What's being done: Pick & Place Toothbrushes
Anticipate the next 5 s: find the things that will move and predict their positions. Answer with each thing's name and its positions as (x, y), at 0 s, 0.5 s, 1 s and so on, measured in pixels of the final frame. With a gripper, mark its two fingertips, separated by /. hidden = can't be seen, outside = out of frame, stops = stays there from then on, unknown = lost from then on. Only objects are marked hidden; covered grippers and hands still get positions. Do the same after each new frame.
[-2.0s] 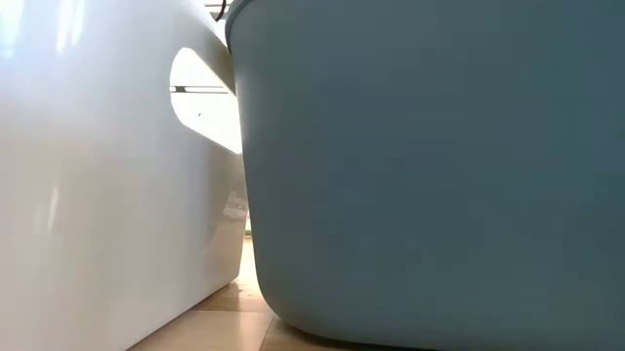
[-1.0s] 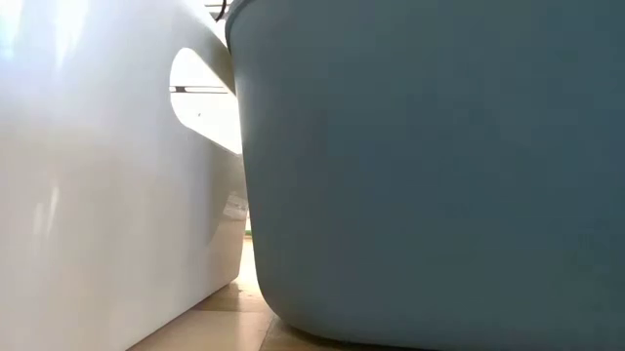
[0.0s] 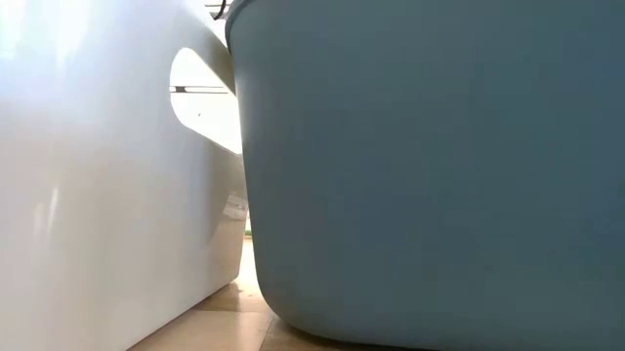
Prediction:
green toothbrush: (248, 233) (248, 233) (248, 233) (248, 233) (248, 233) (246, 213) (241, 161) (236, 110) hidden hidden hidden
robot gripper: outside outside outside outside outside (192, 199)/(206, 204) (221, 149)/(231, 153) (249, 99)/(257, 101) (246, 103)/(268, 106) (238, 110)/(277, 115) (232, 116)/(283, 122)

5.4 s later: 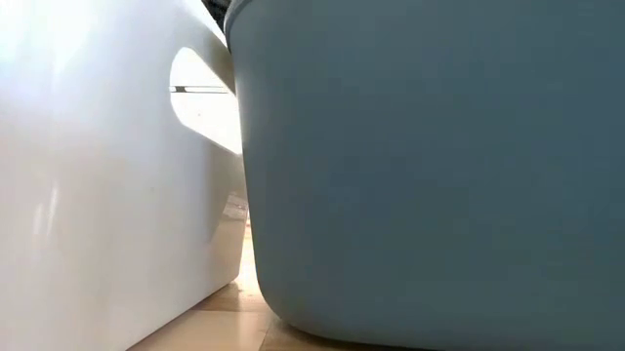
robot gripper: outside outside outside (140, 175)/(171, 184) (137, 200)/(171, 205) (131, 216)/(165, 221) (127, 225)/(161, 230) (130, 229)/(157, 234) (134, 230)/(153, 234) (138, 231)/(149, 234) (152, 215)/(162, 218)

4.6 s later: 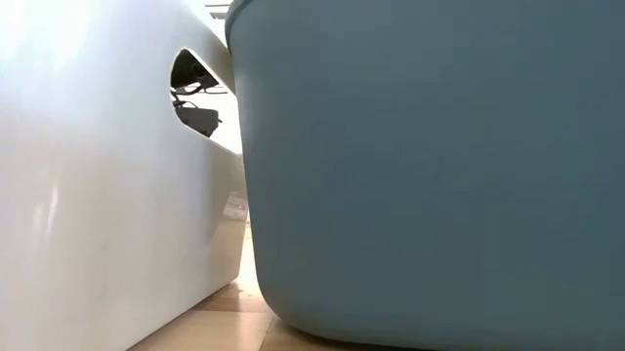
robot gripper: (139, 231)/(148, 234) (156, 212)/(166, 215) (166, 200)/(176, 203) outside outside outside outside outside outside outside outside

